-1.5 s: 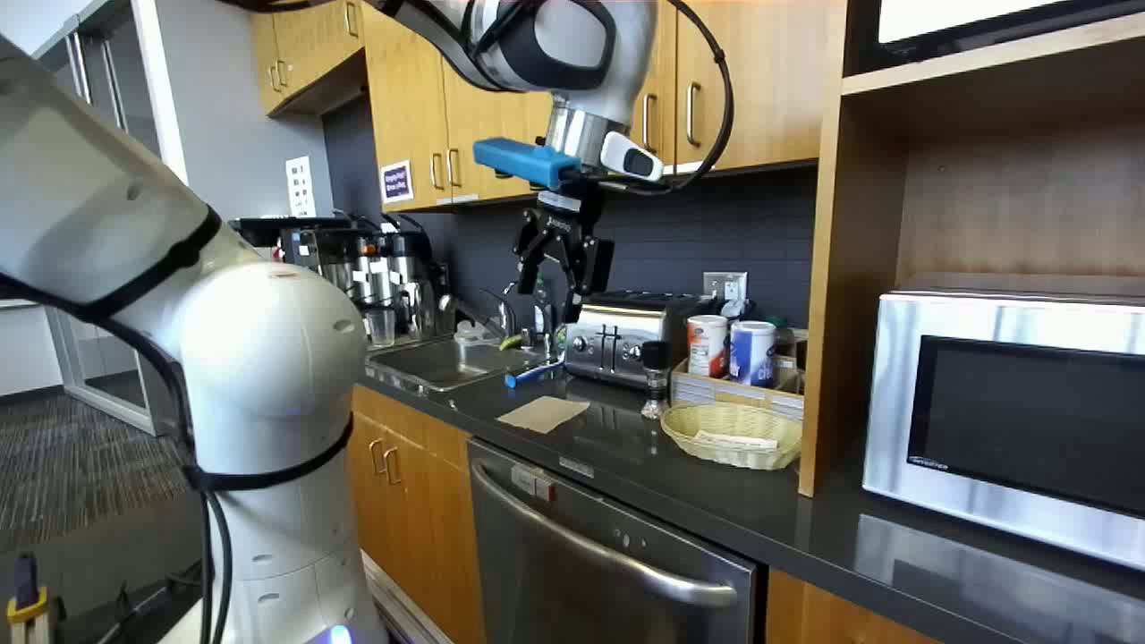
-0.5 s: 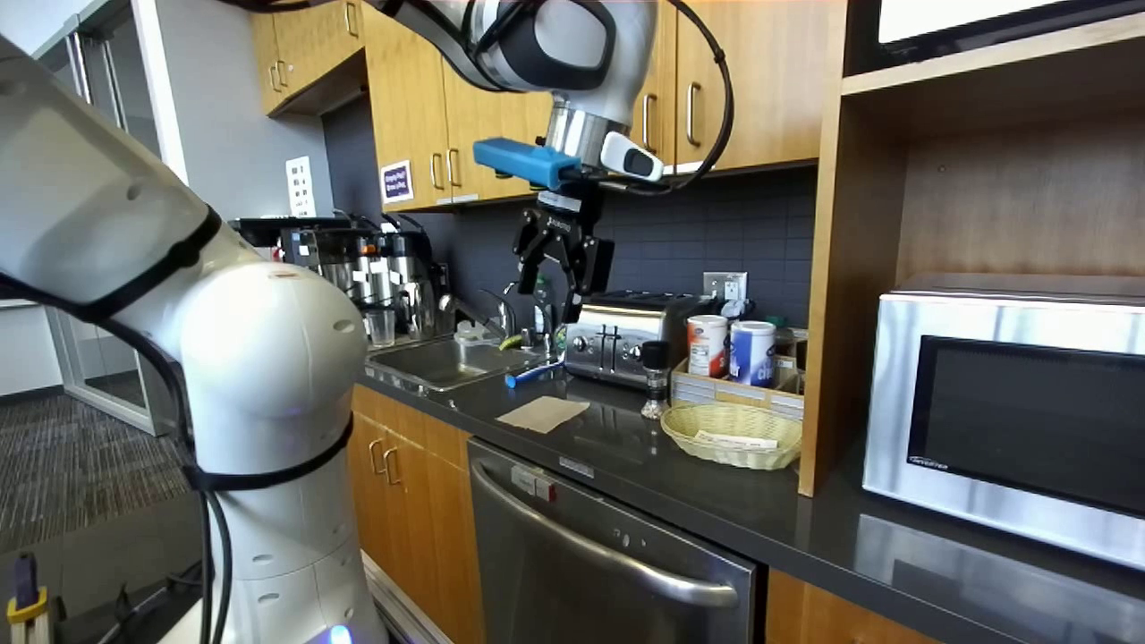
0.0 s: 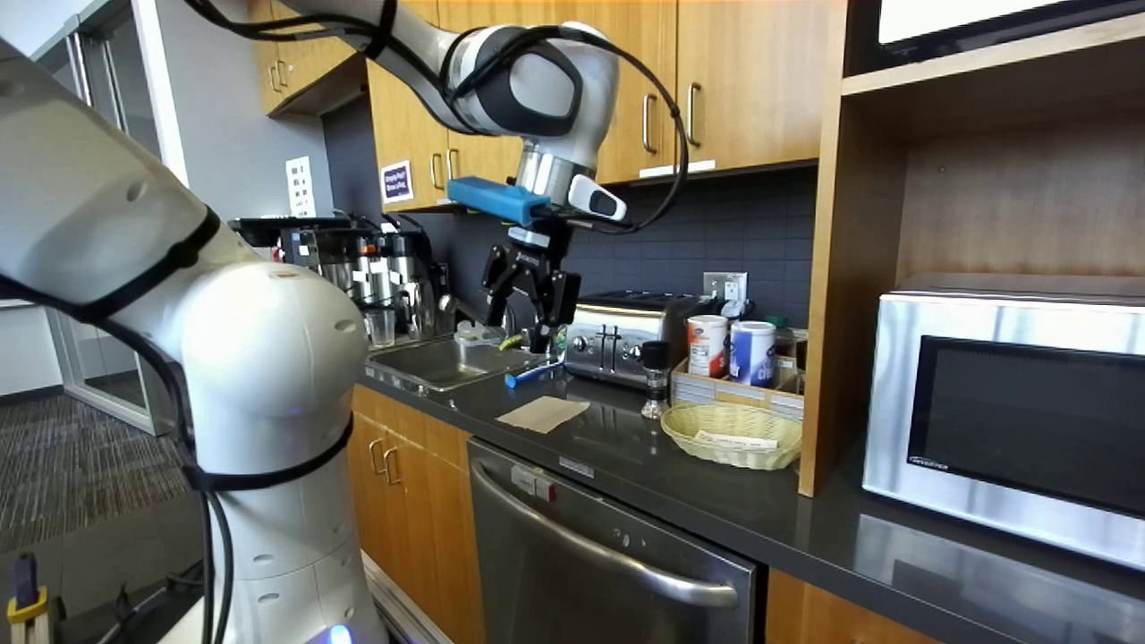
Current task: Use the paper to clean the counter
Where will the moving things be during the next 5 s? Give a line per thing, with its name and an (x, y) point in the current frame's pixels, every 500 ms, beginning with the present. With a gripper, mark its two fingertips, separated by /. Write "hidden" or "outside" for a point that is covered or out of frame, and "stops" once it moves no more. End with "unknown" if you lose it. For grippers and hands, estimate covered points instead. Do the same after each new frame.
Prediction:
gripper: (537, 354)/(495, 330) (515, 366)/(470, 349) (491, 366)/(448, 356) (483, 380)/(444, 373) (488, 377)/(450, 370) (495, 372)/(457, 365) (517, 350)/(478, 344) (530, 361)/(490, 357) (531, 373)/(491, 369) (537, 378)/(499, 374) (550, 382)/(513, 379)

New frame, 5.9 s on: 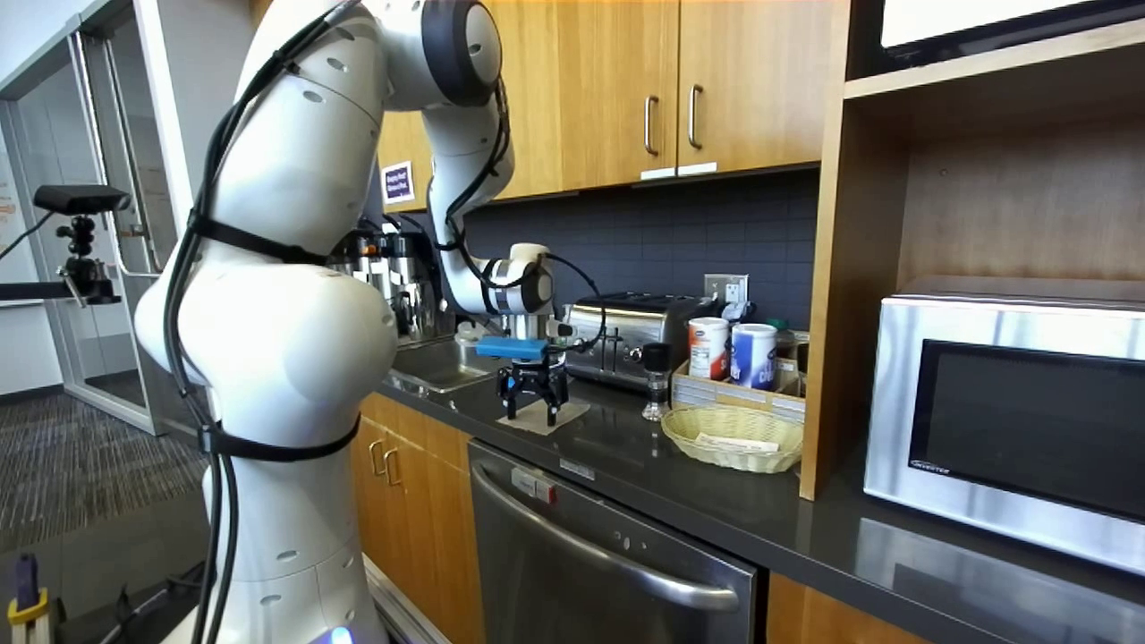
brown paper towel: (544, 413) (552, 412) (560, 409) (562, 406) (549, 407) (524, 409) (499, 412) (484, 415) stops
gripper: (550, 423)/(513, 418) (555, 422)/(519, 416) (556, 419)/(534, 415) (547, 416)/(546, 416) (531, 418)/(530, 418) (498, 423)/(496, 423) (482, 423)/(481, 423) (466, 428)/(465, 428) (468, 418)/(467, 418) (470, 412)/(469, 412) (476, 418)/(475, 419)

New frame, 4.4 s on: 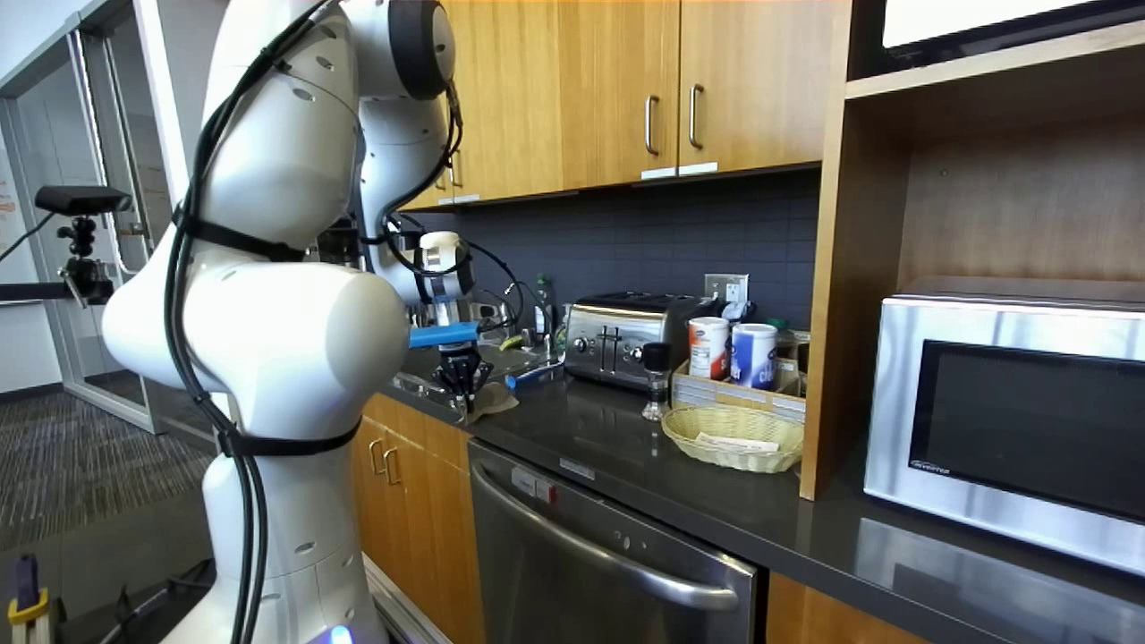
gripper: (470, 411)/(469, 411) (474, 417)/(473, 417) (481, 416)/(481, 416) (467, 415)/(466, 415) (445, 423)/(444, 423) (458, 406)/(457, 406) stops

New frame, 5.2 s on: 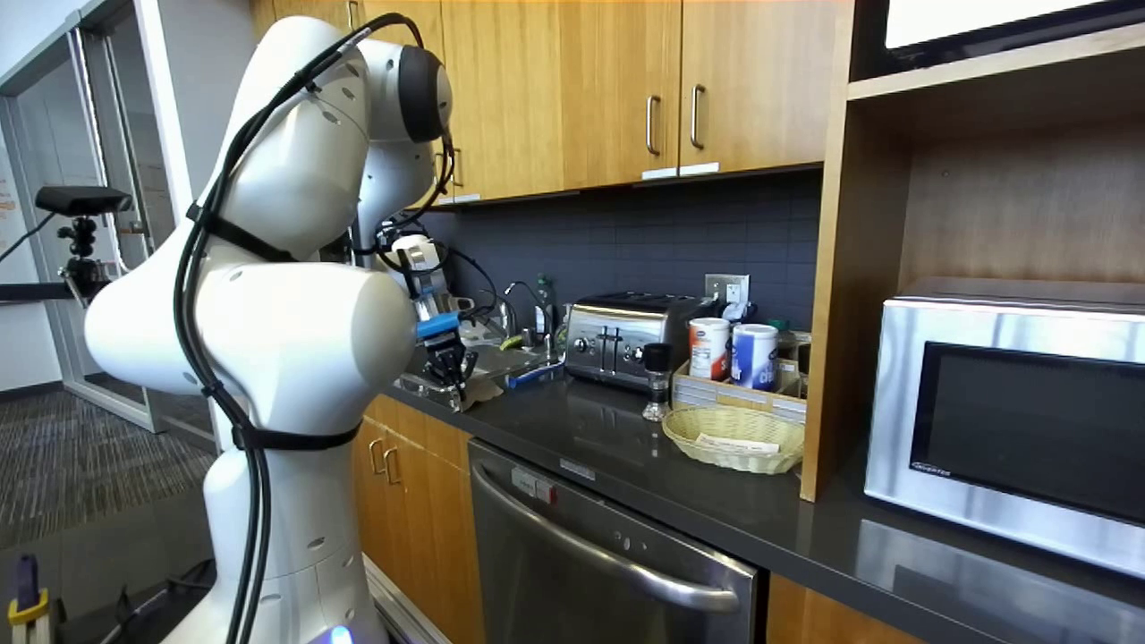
brown paper towel: (472, 392) (473, 392) (483, 394) (468, 389) (461, 387) (460, 386) (471, 387) (483, 390) (495, 394) stops
gripper: (463, 399)/(462, 399) (465, 400)/(464, 400) (478, 401)/(477, 402) (453, 403)/(452, 403) (441, 399)/(440, 400) (440, 397)/(439, 397) (455, 396)/(454, 396) (478, 398)/(477, 398) stops

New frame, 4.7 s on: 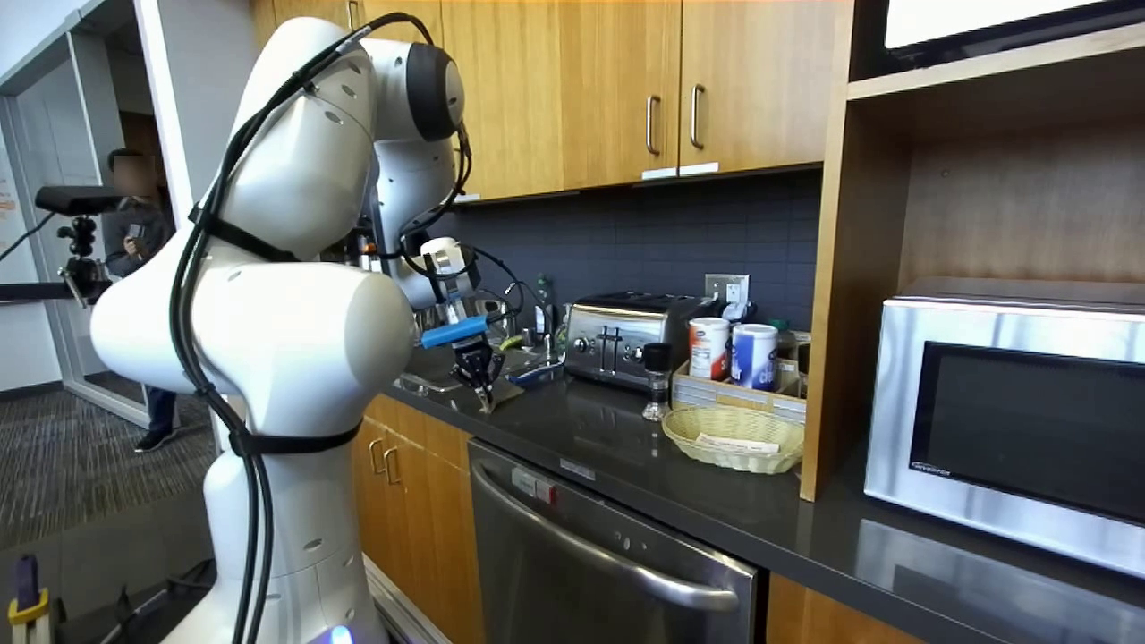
brown paper towel: (499, 395) (487, 391) (474, 387) (461, 385) (462, 385) (469, 385) (489, 386) (503, 388) (510, 394) (506, 399) (482, 398)
gripper: (490, 401)/(489, 401) (476, 400)/(476, 400) (457, 394)/(457, 395) (442, 396)/(441, 396) (435, 394)/(434, 394) (460, 393)/(459, 393) (481, 397)/(481, 397) (492, 400)/(491, 400) (499, 403)/(498, 404) (499, 407)/(498, 407) (470, 406)/(469, 406)

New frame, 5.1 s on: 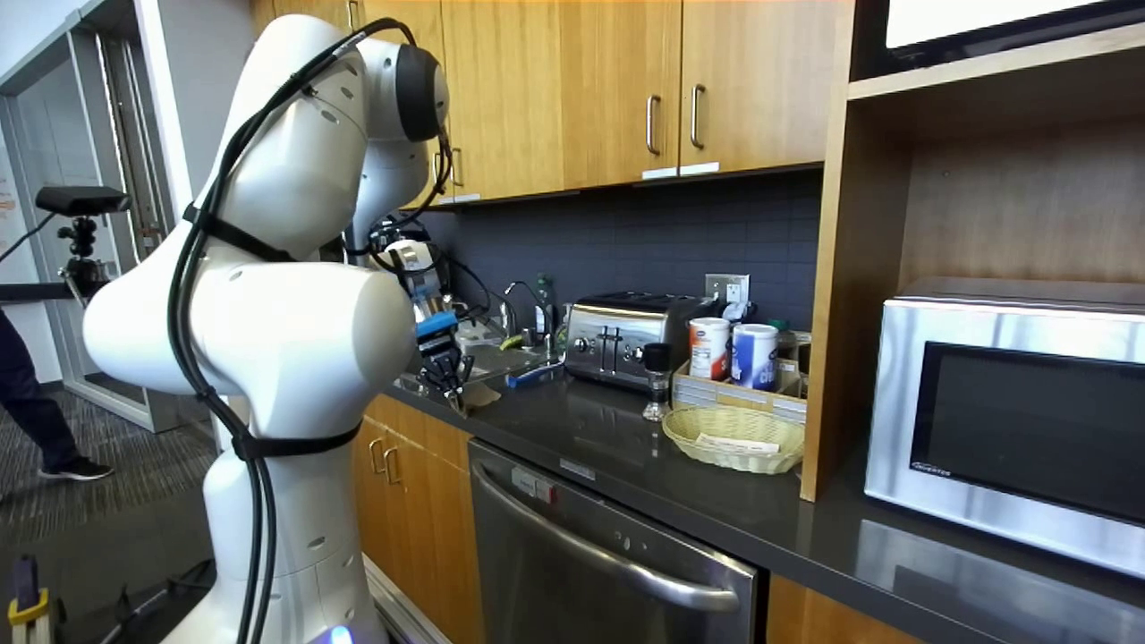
brown paper towel: (474, 397) (461, 394) (479, 385) (499, 375) (518, 368) (522, 374) (526, 380) (530, 386) (533, 394) stops
gripper: (461, 405)/(460, 405) (445, 403)/(445, 403) (450, 395)/(449, 396) (475, 382)/(474, 382) (508, 374)/(507, 375) (520, 373)/(519, 374) (524, 381)/(524, 381) (523, 387)/(522, 387) (522, 401)/(522, 401) (523, 402)/(522, 402) (532, 398)/(516, 403)

